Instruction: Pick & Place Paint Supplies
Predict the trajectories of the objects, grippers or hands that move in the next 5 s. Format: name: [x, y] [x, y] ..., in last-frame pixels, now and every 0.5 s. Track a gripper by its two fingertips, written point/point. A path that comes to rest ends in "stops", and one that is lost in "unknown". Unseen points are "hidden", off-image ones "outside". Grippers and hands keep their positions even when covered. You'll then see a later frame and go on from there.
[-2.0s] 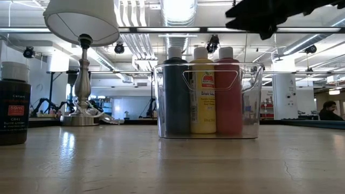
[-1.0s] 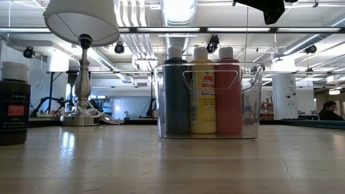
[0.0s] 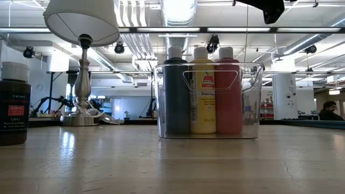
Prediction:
small red paint bottle: hidden hidden hidden hidden hidden hidden hidden [172, 17] [175, 57] [176, 80] [177, 98]
left gripper: outside outside outside outside outside outside outside outside [180, 33]/[169, 37] [179, 60]/[168, 62] [179, 77]/[170, 78]
right gripper: [237, 0]/[234, 0] [237, 0]/[235, 0] [237, 0]/[236, 0] [238, 0]/[237, 0] [240, 1]/[239, 2] [243, 7]/[244, 9] [247, 12]/[248, 17] [252, 19]/[254, 26] [257, 27]/[258, 35] stops

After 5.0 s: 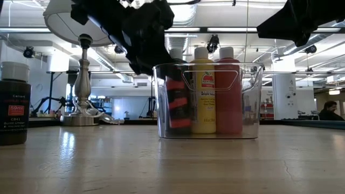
small red paint bottle: [177, 98] [178, 99] [176, 103] [174, 105] stops
small brown paint bottle: [13, 104] [13, 104] [13, 104] [13, 104] [13, 104] [13, 104] [13, 104] [13, 104] [13, 104] [14, 104] [16, 96]
left gripper: [179, 77]/[170, 78] [180, 79]/[171, 79] [183, 80]/[169, 79] [179, 65]/[180, 58] [175, 30]/[177, 18] outside outside outside [0, 108]/[8, 101] [7, 110]/[15, 107] [10, 104]/[19, 102]

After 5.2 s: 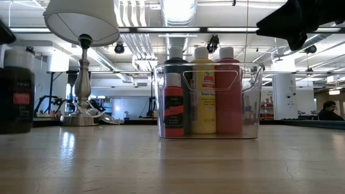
small brown paint bottle: [17, 92] [73, 35] [128, 9] [149, 2] [158, 0] [161, 0] [161, 0] [175, 10] [193, 22] [210, 36] [229, 62]
left gripper: [11, 101]/[20, 99] [72, 39]/[77, 41] [130, 9]/[128, 14] [151, 2]/[146, 5] [160, 0]/[154, 1] [162, 0]/[156, 2] [163, 0]/[156, 2] outside outside outside outside
right gripper: [257, 25]/[257, 32] [245, 4]/[244, 5] outside outside outside outside outside outside outside [201, 9]/[204, 14] [221, 35]/[223, 41]

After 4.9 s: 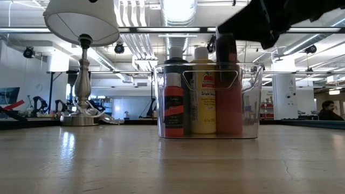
small brown paint bottle: [226, 56] [239, 88] [229, 100] [220, 113] [210, 126] stops
right gripper: [218, 29]/[220, 34] [230, 60]/[232, 65] [229, 61]/[231, 66] [229, 61]/[230, 68] [229, 62]/[229, 69] [218, 41]/[219, 48] [214, 23]/[215, 30] [235, 16]/[236, 21] [252, 11]/[253, 15] outside outside

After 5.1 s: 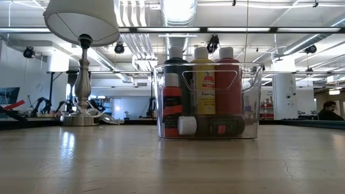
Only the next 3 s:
left gripper: outside outside [85, 24]/[79, 39] [79, 57]/[75, 50] [74, 80]/[73, 58] [70, 90]/[72, 63] [67, 98]/[72, 67]
right gripper: outside outside [278, 20]/[281, 23] [282, 34]/[284, 36] [284, 41]/[286, 43] stops

